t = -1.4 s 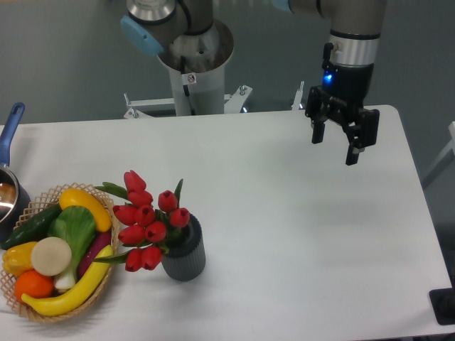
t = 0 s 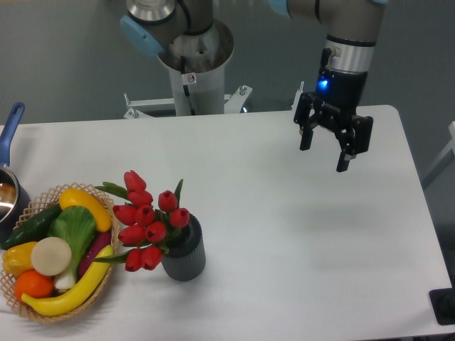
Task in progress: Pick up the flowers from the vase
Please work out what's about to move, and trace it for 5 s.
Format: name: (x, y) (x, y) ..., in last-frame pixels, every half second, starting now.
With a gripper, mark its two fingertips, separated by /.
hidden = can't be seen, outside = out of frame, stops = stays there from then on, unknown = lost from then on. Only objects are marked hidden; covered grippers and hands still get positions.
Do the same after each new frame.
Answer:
red tulip bouquet: (149, 223) (149, 223) (149, 223) (149, 223) (149, 223) (149, 223) (149, 223) (149, 223) (146, 224) (146, 223) (147, 212)
gripper: (341, 169)/(306, 149) (335, 171)/(301, 151) (287, 190)/(253, 167) (242, 205)/(206, 177) (212, 226)/(180, 196) (198, 237)/(169, 205) (182, 244)/(154, 210) (173, 244)/(151, 216) (167, 241)/(153, 222) (165, 239)/(150, 221) (162, 234)/(145, 215)

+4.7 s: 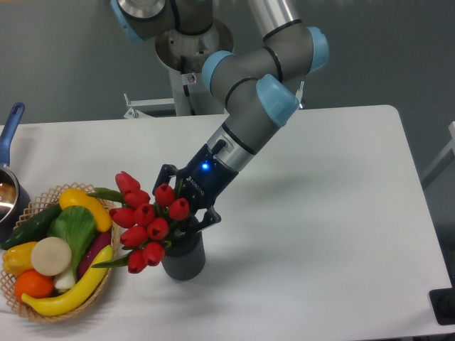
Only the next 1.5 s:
red tulip bouquet: (146, 222) (147, 207) (167, 193) (186, 178)
gripper: (166, 239)/(151, 221) (162, 228)/(145, 209) (166, 216)/(145, 196) (189, 206)/(165, 185)

